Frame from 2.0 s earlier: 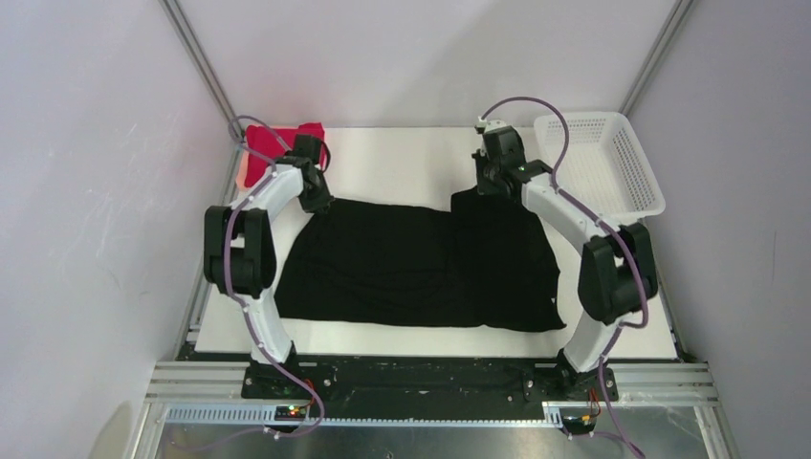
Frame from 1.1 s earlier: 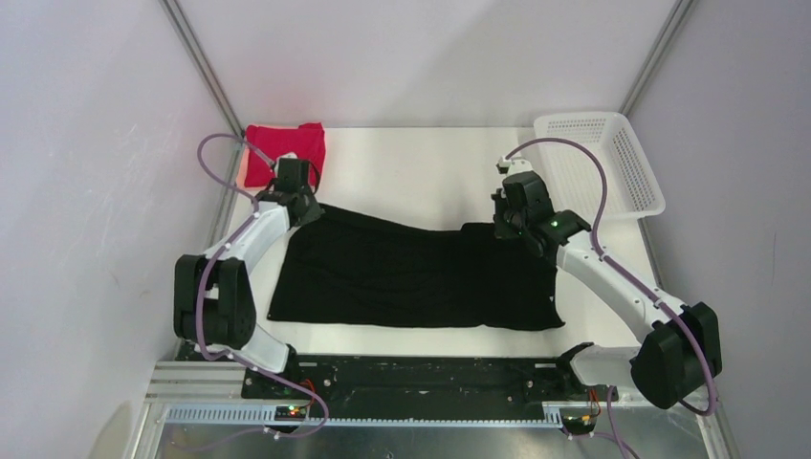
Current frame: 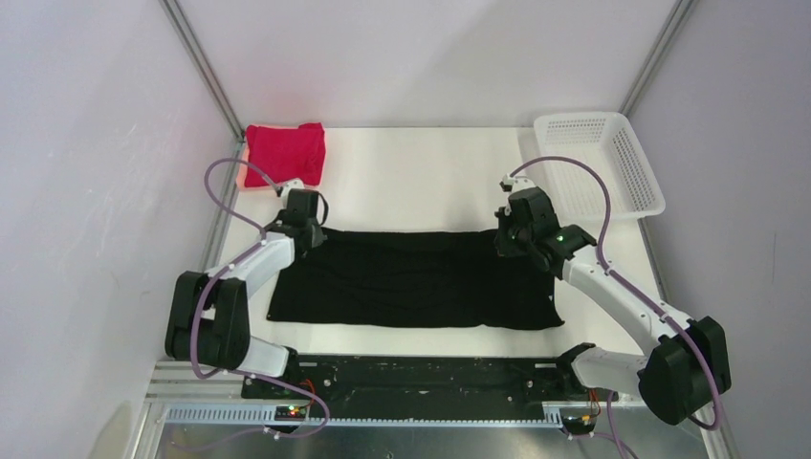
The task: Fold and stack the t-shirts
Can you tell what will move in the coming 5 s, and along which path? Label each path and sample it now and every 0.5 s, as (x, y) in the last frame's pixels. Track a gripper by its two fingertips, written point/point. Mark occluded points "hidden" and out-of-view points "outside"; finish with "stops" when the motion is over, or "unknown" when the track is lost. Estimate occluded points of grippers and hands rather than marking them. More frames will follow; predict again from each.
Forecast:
black t-shirt: (416, 279) (416, 280) (416, 280) (416, 280) (415, 280) (414, 280) (414, 280) (414, 278) (415, 260) (418, 235) (429, 246)
robot's left gripper: (309, 238)/(312, 236) (300, 261)/(314, 254) (277, 253)/(303, 226) (308, 230)/(337, 217) (298, 239)/(298, 239) (283, 267)/(285, 265) (257, 275)/(282, 246) (312, 270)/(343, 253) (325, 273)/(355, 257) (367, 287)/(397, 272) (374, 336)/(407, 330)
robot's right gripper: (498, 243)/(498, 243) (499, 271)/(502, 271) (488, 293)/(524, 290) (474, 264)/(507, 266) (474, 265)/(506, 268) (470, 267)/(501, 270) (473, 267)/(505, 271) (468, 268)/(499, 274) (458, 211)/(485, 224) (440, 161)/(465, 172) (435, 154)/(459, 166)

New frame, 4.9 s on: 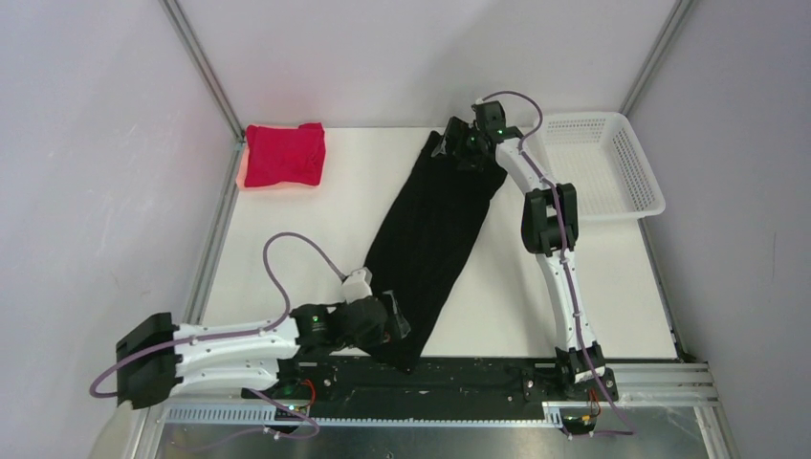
robot's left gripper: (376, 333)/(408, 326) (364, 303)/(398, 303) (362, 301)/(396, 302) (387, 315)/(418, 319) (388, 331)/(419, 333) (363, 328)/(395, 330) (374, 341)/(391, 344) (378, 347)/(385, 348) (380, 351)/(380, 351) (380, 360)/(380, 360) (387, 305)/(387, 305)
robot's right gripper: (435, 156)/(459, 167) (440, 154)/(469, 160) (430, 229)/(462, 229) (436, 215)/(466, 218) (430, 194)/(458, 197) (450, 218)/(483, 219) (453, 314)/(486, 313) (454, 352)/(480, 353) (462, 362)/(462, 362) (467, 371)/(467, 371) (463, 314)/(463, 314)

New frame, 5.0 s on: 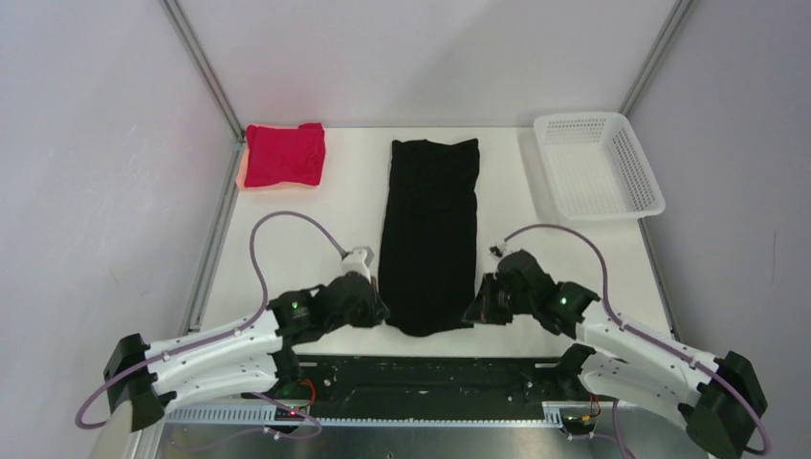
black t-shirt: (431, 237) (430, 217) (430, 209) (428, 208) (428, 208) (430, 208) (429, 211) (433, 240) (438, 260) (438, 253) (439, 247)
robot's left gripper: (388, 310)/(388, 310) (386, 227)/(386, 227) (395, 201)/(395, 201) (376, 200)/(407, 195) (356, 246)/(387, 237) (371, 268)/(381, 264) (383, 267)/(383, 267) (379, 298)/(379, 298) (385, 303)/(385, 303) (385, 236)/(385, 236) (389, 201)/(389, 201)
robot's right gripper: (464, 318)/(464, 318) (461, 240)/(461, 240) (465, 211)/(465, 211) (453, 199)/(478, 211) (449, 236)/(478, 243) (456, 266)/(480, 275) (465, 274)/(466, 274) (466, 311)/(466, 311) (469, 327)/(469, 327) (489, 266)/(489, 266) (494, 226)/(494, 226)

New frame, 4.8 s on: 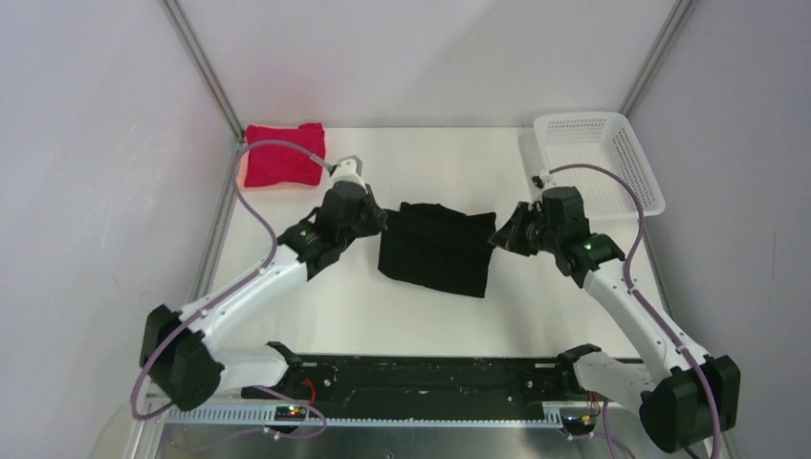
robot's left gripper: (383, 212)/(383, 212) (396, 196)/(396, 196) (386, 194)/(415, 189) (416, 208)/(444, 208) (414, 253)/(440, 253) (411, 236)/(437, 236) (417, 204)/(441, 200) (405, 213)/(428, 206) (411, 217)/(434, 218) (401, 263)/(425, 261) (376, 219)/(407, 217)
robot's right gripper: (492, 239)/(492, 239) (493, 218)/(493, 218) (483, 197)/(507, 210) (450, 201)/(474, 213) (445, 196)/(465, 211) (461, 187)/(480, 202) (440, 250)/(460, 260) (455, 263)/(474, 275) (473, 246)/(495, 255) (471, 252)/(493, 262) (479, 252)/(502, 262)

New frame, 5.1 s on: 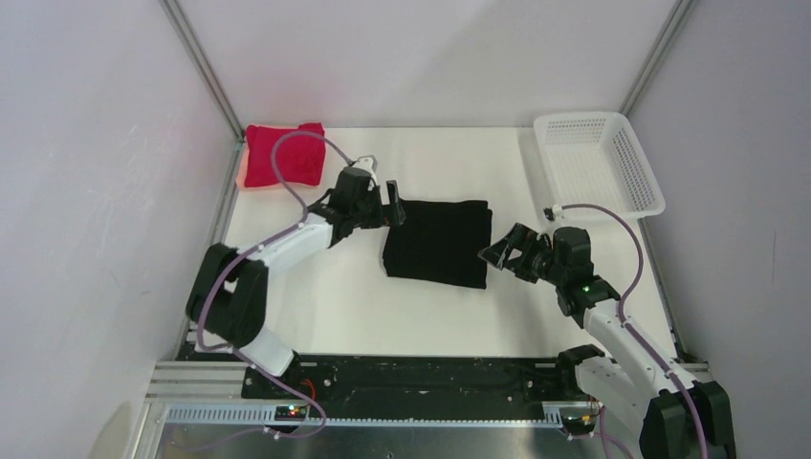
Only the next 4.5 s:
black t-shirt: (438, 242) (438, 242) (419, 229) (350, 168) (315, 143) (301, 129) (291, 137) (281, 144) stops
robot's left gripper: (372, 218)/(404, 215) (392, 231)/(411, 230) (397, 225)/(397, 225) (326, 144)/(326, 144) (298, 110)/(298, 110) (286, 90)/(286, 90) (265, 106)/(265, 106) (238, 117)/(268, 122) (254, 130)/(288, 121) (313, 230)/(345, 221)
robot's right gripper: (480, 253)/(503, 263) (482, 257)/(505, 267) (483, 256)/(506, 266) (483, 259)/(507, 269) (488, 257)/(514, 268) (494, 257)/(522, 268) (495, 258)/(523, 269) (497, 254)/(527, 265) (503, 247)/(533, 257) (518, 264)/(546, 276)

